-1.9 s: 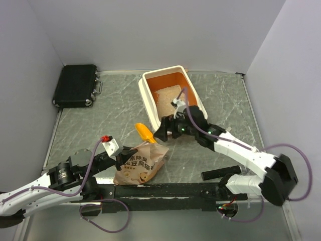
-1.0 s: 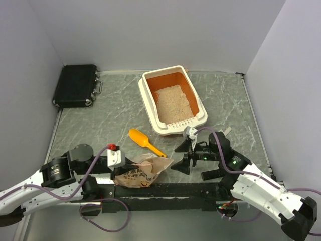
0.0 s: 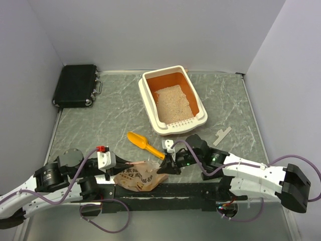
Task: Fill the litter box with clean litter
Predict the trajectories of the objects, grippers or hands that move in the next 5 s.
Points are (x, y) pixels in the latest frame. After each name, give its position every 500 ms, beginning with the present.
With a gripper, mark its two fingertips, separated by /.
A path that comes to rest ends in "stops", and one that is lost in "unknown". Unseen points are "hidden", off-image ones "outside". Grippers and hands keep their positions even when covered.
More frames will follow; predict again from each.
peach cat litter bag: (141, 176) (149, 161) (155, 144) (157, 138) (156, 135) (156, 136) (156, 137) (156, 138) (154, 139) (152, 139) (151, 139)
yellow plastic scoop: (146, 145) hidden hidden (147, 136) (147, 136) hidden hidden hidden hidden hidden hidden
robot's left gripper: (134, 164)/(134, 165) (140, 149)/(141, 149) (146, 122)/(146, 122) (147, 115)/(148, 116) (125, 116)/(131, 122) (127, 124)/(133, 127) (134, 128)/(138, 129) (136, 131)/(136, 131) (128, 131)/(128, 131) stops
robot's right gripper: (156, 173)/(156, 172) (161, 154)/(161, 154) (174, 133)/(174, 133) (177, 130)/(177, 130) (180, 131)/(180, 131) (180, 132)/(180, 132) (180, 134)/(180, 134) (178, 136)/(187, 127) (175, 142)/(182, 133) (173, 142)/(176, 135) (173, 141)/(176, 132)

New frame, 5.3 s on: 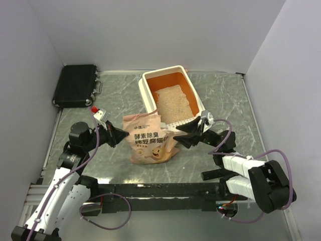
peach cat litter bag: (151, 139) (151, 139) (152, 140) (155, 147) (158, 155) (158, 157) (157, 160) (156, 163) stops
robot's left gripper: (128, 133)/(128, 133) (128, 133)/(128, 133) (128, 133)/(128, 133) (130, 137)/(130, 137) (132, 144)/(132, 144) (132, 158)/(132, 158) stops
robot's right gripper: (173, 137)/(176, 127) (173, 137)/(175, 128) (173, 133)/(173, 133) (176, 148)/(176, 148) (180, 162)/(180, 162) (181, 164)/(182, 166) (176, 156)/(183, 146) (168, 170)/(175, 154) (166, 178)/(173, 159) (165, 176)/(173, 158) (166, 180)/(173, 165)

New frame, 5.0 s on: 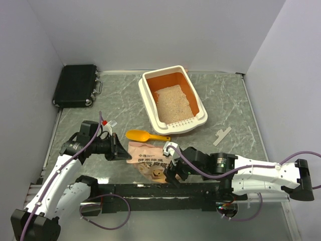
peach cat litter bag: (154, 163) (154, 160) (157, 159) (162, 162) (163, 164) (163, 164) (157, 160) (143, 149) (143, 150) (146, 154) (146, 154)
robot's left gripper: (131, 157)/(131, 157) (128, 144)/(128, 144) (126, 141)/(128, 143) (150, 157)/(152, 164) (157, 156)/(159, 164) (161, 167)/(161, 167) (153, 153)/(153, 153) (137, 146)/(137, 146) (141, 152)/(141, 152) (143, 156)/(143, 156) (143, 156)/(143, 156)
robot's right gripper: (166, 180)/(173, 165) (168, 170)/(168, 170) (174, 168)/(174, 168) (175, 171)/(175, 171) (176, 173)/(176, 173) (176, 174)/(176, 174) (178, 155)/(192, 148) (208, 135)/(225, 141) (216, 128)/(230, 136) (218, 130)/(230, 138) (218, 131)/(227, 137)

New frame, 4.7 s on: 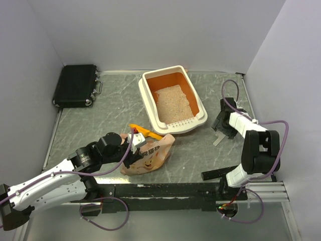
long beige bag clip: (222, 136) (222, 136) (224, 134) (222, 124) (202, 124) (181, 142) (173, 154) (169, 155) (165, 156) (163, 158) (162, 159)
robot's left gripper: (143, 156)/(143, 156) (143, 156)/(143, 156) (143, 156)/(143, 156) (145, 153)/(146, 156) (145, 136)/(148, 141) (154, 139)/(156, 144) (162, 143)/(163, 148) (161, 144)/(161, 150) (160, 148)/(160, 149) (158, 151)/(158, 152) (157, 152)/(156, 153)
robot's right gripper: (217, 131)/(229, 138) (219, 132)/(226, 136) (224, 130)/(224, 130) (223, 126)/(223, 126) (206, 122)/(206, 122) (186, 140)/(186, 140) (180, 151)/(180, 151) (175, 151)/(175, 151) (172, 151)/(172, 151) (173, 158)/(173, 144) (176, 162)/(174, 147)

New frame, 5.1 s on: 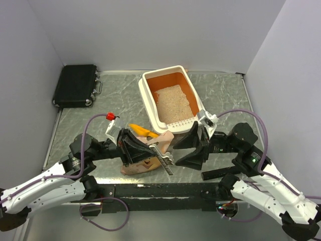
long beige bag clip: (162, 159) (163, 158) (164, 158) (167, 148) (166, 142) (166, 137) (169, 134) (167, 140) (163, 139) (162, 132) (159, 140)
robot's left gripper: (157, 152)/(157, 153) (158, 151)/(158, 152) (155, 147)/(156, 155) (143, 138)/(148, 145) (137, 141)/(144, 149) (141, 147)/(145, 153) (144, 153)/(144, 153) (149, 158)/(149, 158) (146, 158)/(146, 158) stops
robot's right gripper: (174, 162)/(172, 147) (167, 164)/(166, 152) (168, 154)/(168, 154) (170, 147)/(170, 146) (172, 129)/(172, 128) (169, 131)/(168, 130) (172, 131)/(172, 129) (169, 137)/(169, 136) (165, 135)/(164, 134) (166, 125)/(166, 123) (164, 139)/(163, 138)

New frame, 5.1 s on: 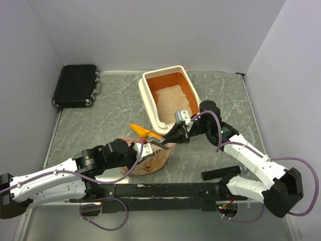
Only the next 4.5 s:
long beige bag clip: (158, 143) (157, 144) (159, 149) (159, 152) (160, 154) (158, 155) (157, 154) stops
robot's left gripper: (146, 158)/(146, 158) (145, 157)/(145, 157) (145, 157)/(145, 157) (145, 157)/(145, 157) (144, 157)/(144, 157) (142, 157)/(142, 157) (142, 157)/(142, 157) (142, 153)/(144, 156) (135, 132)/(148, 149) (130, 116)/(149, 126)
robot's right gripper: (162, 141)/(162, 140) (160, 143)/(159, 141) (161, 147)/(161, 146) (161, 151)/(161, 149) (162, 154)/(162, 152) (158, 154)/(158, 153) (156, 162)/(152, 144) (156, 151)/(159, 132) (166, 129)/(181, 116) (174, 118)/(193, 111)

